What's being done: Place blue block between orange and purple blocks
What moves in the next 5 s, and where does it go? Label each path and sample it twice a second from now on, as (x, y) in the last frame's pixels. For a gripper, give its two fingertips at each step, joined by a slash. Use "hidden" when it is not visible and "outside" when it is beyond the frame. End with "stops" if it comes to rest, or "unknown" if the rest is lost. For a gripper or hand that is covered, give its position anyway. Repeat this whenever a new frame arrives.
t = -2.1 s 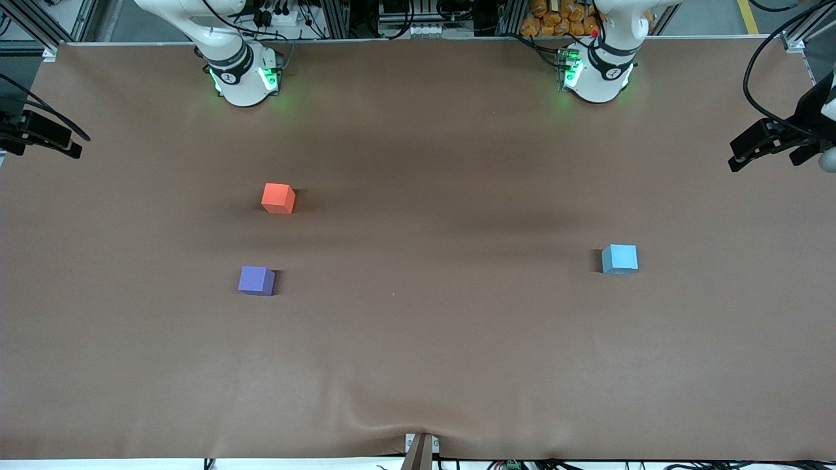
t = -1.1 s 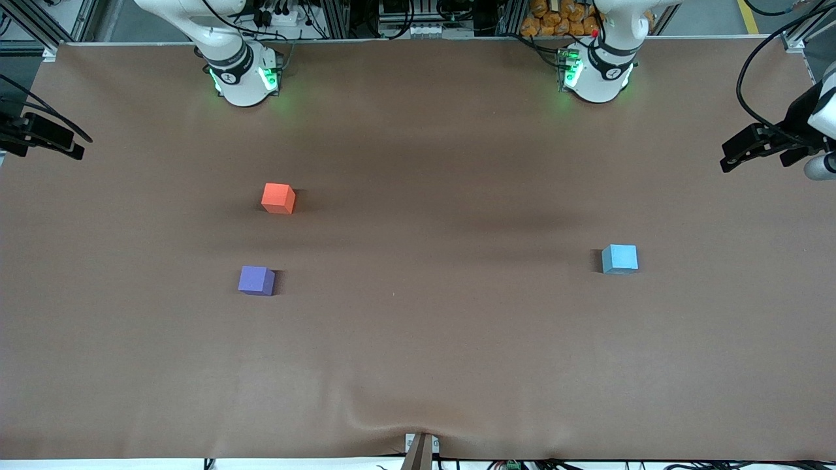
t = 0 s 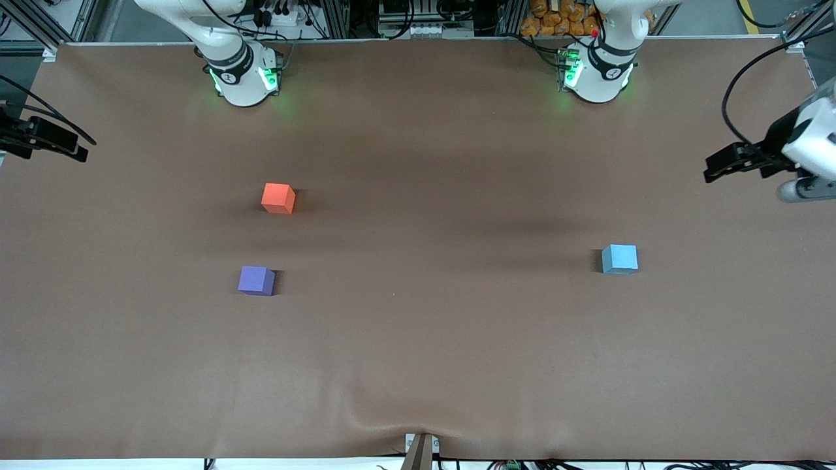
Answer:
light blue block: (620, 259) (620, 259) (620, 259) (620, 259) (617, 259) (584, 261) (511, 257) hidden (400, 227) hidden (400, 227)
robot's left gripper: (709, 178)/(760, 173) (664, 213)/(707, 209) (625, 244)/(661, 242) (611, 255)/(644, 253) (604, 258)/(632, 257) (576, 260)/(597, 262) (479, 247)/(502, 251) (407, 233)/(429, 236) (386, 221)/(413, 224) (411, 233)/(449, 234) (545, 254)/(592, 245)
robot's right gripper: (32, 154)/(84, 156) (33, 154)/(84, 157) (33, 154)/(84, 157) (33, 154)/(84, 157) (33, 154)/(84, 157) (34, 154)/(85, 157) (34, 154)/(86, 157) (35, 155)/(86, 157) (78, 171)/(125, 171) (179, 222)/(219, 216) (265, 241)/(303, 233)

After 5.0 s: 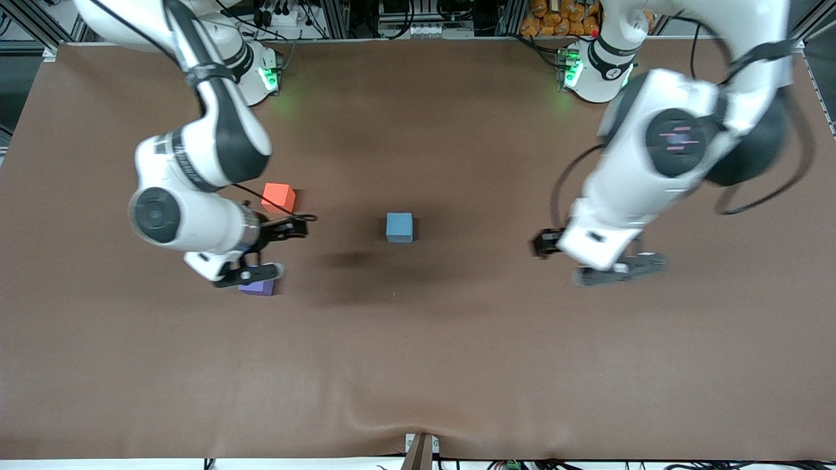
light blue block: (400, 227) (400, 227) (400, 227) (400, 227) (400, 227) (394, 230) (329, 238) (272, 233) (261, 231) (265, 233) (269, 235)
robot's left gripper: (542, 254)/(589, 245) (673, 244)/(725, 238) (743, 218)/(798, 209) (767, 212)/(823, 204) (782, 209)/outside (780, 209)/outside (769, 202)/(827, 199) (752, 205)/(807, 199) (746, 203)/(802, 197) (737, 184)/(795, 178) (722, 169)/(778, 165)
robot's right gripper: (263, 241)/(302, 234) (338, 235)/(375, 227) (376, 240)/(410, 233) (376, 236)/(410, 233) (382, 230)/(415, 227) (383, 231)/(404, 230) (314, 241)/(338, 243) (249, 229)/(272, 232) (246, 230)/(267, 232) (255, 234)/(276, 235) (258, 236)/(278, 238)

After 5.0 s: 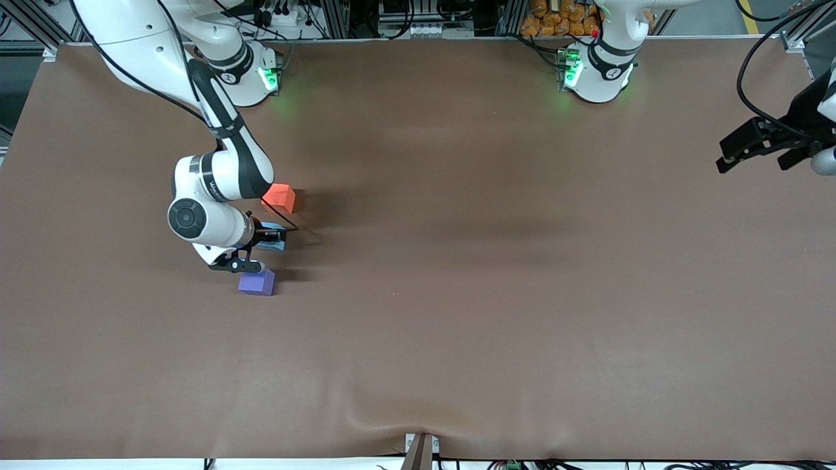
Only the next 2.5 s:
robot's right gripper: (258, 236)/(278, 238) (249, 236)/(281, 238) (184, 234)/(221, 237) (91, 206)/(134, 207) (7, 148)/(60, 151) (4, 146)/(59, 148)

